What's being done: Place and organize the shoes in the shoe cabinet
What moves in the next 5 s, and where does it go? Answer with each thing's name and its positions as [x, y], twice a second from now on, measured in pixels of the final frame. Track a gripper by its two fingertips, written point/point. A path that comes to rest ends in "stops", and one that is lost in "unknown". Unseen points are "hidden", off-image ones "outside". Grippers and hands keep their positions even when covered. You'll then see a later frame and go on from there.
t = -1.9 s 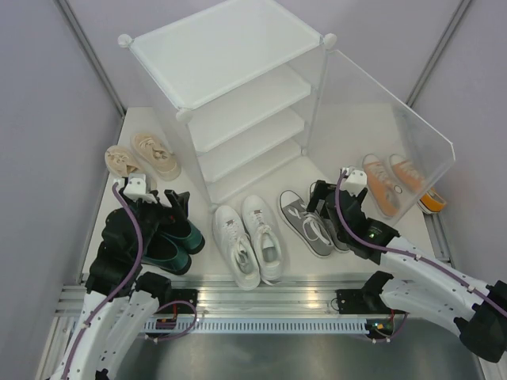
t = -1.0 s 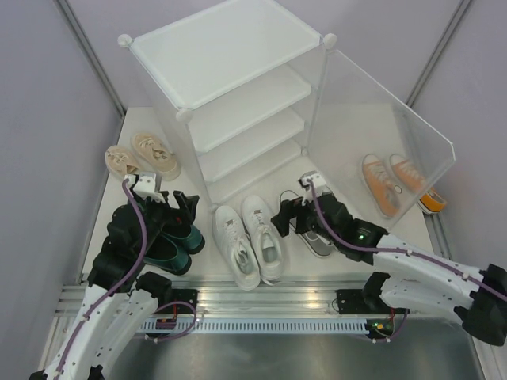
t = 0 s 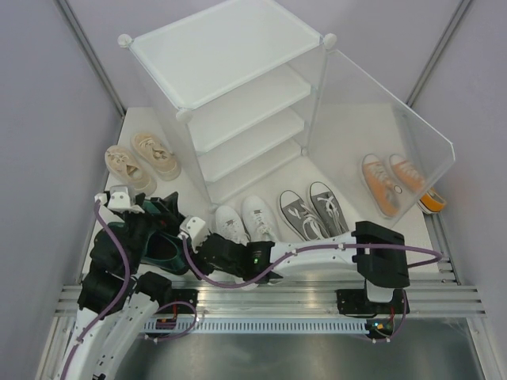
green loafer: [154, 251] [153, 249] [151, 249] [149, 247] [156, 248] [177, 251] [204, 253] [239, 243] [278, 218] [291, 198] [279, 189]
robot's left gripper: [145, 193]/[175, 191] [132, 195]/[162, 191] [125, 197]/[155, 190] stops
robot's right gripper: [186, 262]/[197, 247] [175, 268]/[186, 249] [166, 268]/[180, 245] [161, 268]/[175, 246] [165, 259]/[174, 246] [186, 257]/[196, 243] [215, 259]/[226, 244] [252, 249]/[263, 236] [286, 219]/[302, 212] [293, 200]/[309, 196] [285, 183]/[300, 181]

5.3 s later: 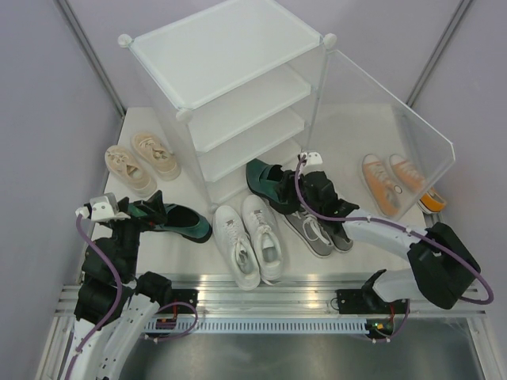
green loafer: [272, 185] [256, 179] [246, 175] [236, 175] [228, 175] [217, 178] [215, 179] [215, 179] [214, 179] [209, 178] [205, 176]
white shoe cabinet with clear door: [231, 103] [231, 103] [231, 103] [231, 103] [231, 103] [227, 103] [226, 103] [226, 103] [224, 102] [220, 102] [218, 101]
robot's right gripper: [275, 186]/[289, 184] [260, 178]/[273, 176] [249, 173]/[261, 171] [237, 175]/[249, 172] [226, 177]/[238, 172] [217, 181]/[229, 176] [213, 186]/[230, 178] [221, 195]/[237, 186] [226, 196]/[237, 190] [218, 194]/[229, 189] [215, 195]/[225, 189]

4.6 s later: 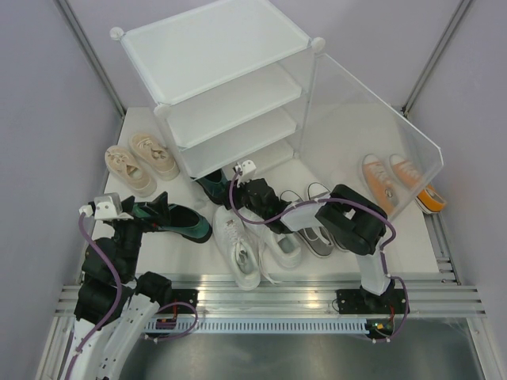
green loafer: [208, 177] [204, 175] [201, 171] [197, 167] stops
green loafer: [171, 220] [171, 220] [171, 220] [171, 220] [171, 220] [171, 220] [170, 220] [168, 220] [164, 218] [172, 225] [194, 231]
white sneaker: [236, 247] [236, 247] [236, 247] [236, 247] [236, 247] [236, 247] [236, 247] [236, 247] [236, 247] [247, 250] [252, 253]
robot's right gripper: [218, 195]/[228, 189] [214, 194]/[223, 188] [211, 189]/[221, 184] [209, 183]/[213, 181] [209, 188]/[219, 182] [206, 206]/[219, 193] [192, 237]/[203, 217] [186, 239]/[196, 219] [183, 236]/[192, 218] [193, 240]/[203, 222] [208, 242]/[220, 224]

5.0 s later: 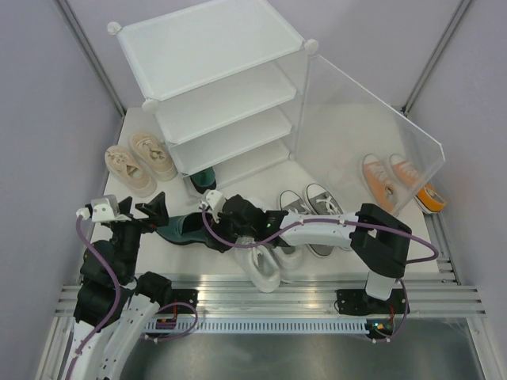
green loafer: [195, 231] [223, 221] [245, 208] [261, 198] [252, 200] [253, 197] [259, 190] [260, 182] [253, 177] [248, 175] [244, 173]
robot's right gripper: [208, 242]/[220, 224] [232, 230]/[247, 213] [263, 208]/[282, 197] [265, 205]/[284, 194] [259, 214]/[276, 199] [259, 214]/[276, 199] [263, 200]/[282, 190] [261, 189]/[280, 183] [253, 183]/[273, 178] [251, 186]/[270, 180] [247, 186]/[265, 179]

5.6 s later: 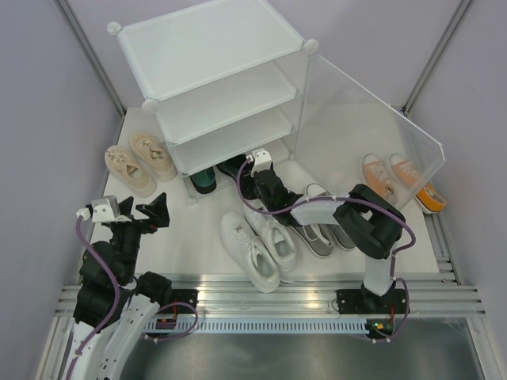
green loafer: [238, 171] [234, 168] [229, 165] [225, 163] [223, 161] [222, 160] stops
robot's right gripper: [239, 181]/[257, 175] [234, 177]/[252, 171] [231, 175]/[248, 170] [225, 173]/[243, 168] [222, 171]/[240, 166] [220, 169]/[237, 164] [218, 169]/[237, 164] [218, 174]/[238, 167] [222, 175]/[239, 171] [220, 173]/[237, 169] [218, 171]/[234, 166]

